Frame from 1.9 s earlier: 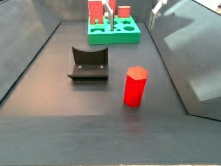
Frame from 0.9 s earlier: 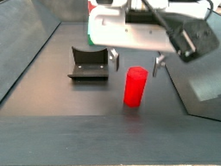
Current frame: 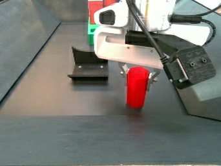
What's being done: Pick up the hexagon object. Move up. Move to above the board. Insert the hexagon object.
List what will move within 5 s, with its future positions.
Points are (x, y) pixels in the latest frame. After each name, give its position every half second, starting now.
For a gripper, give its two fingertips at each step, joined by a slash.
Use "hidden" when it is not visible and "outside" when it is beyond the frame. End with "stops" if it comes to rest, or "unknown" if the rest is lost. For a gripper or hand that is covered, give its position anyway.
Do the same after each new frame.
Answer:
red hexagonal peg: (137, 87) (137, 84) (140, 73) (142, 62) (146, 46) (150, 23) (149, 6) hidden hidden hidden hidden
gripper: (130, 84)/(144, 87) (130, 81)/(144, 84) (131, 78)/(145, 82) (133, 65)/(149, 68) (136, 44)/(154, 48) (140, 17)/(162, 20) outside outside outside outside outside

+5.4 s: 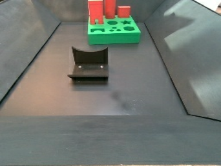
red hexagonal peg: hidden (123, 0) (127, 2) (130, 5) (130, 9) (130, 14) (131, 16) (131, 16) (131, 16) (130, 18) (130, 20)
gripper: outside outside outside (125, 1)/(134, 0) (126, 6)/(134, 6) (126, 12)/(134, 12) (126, 15)/(134, 14) (126, 15)/(134, 15) (126, 15)/(134, 15) (125, 16)/(134, 15) (126, 20)/(134, 19)

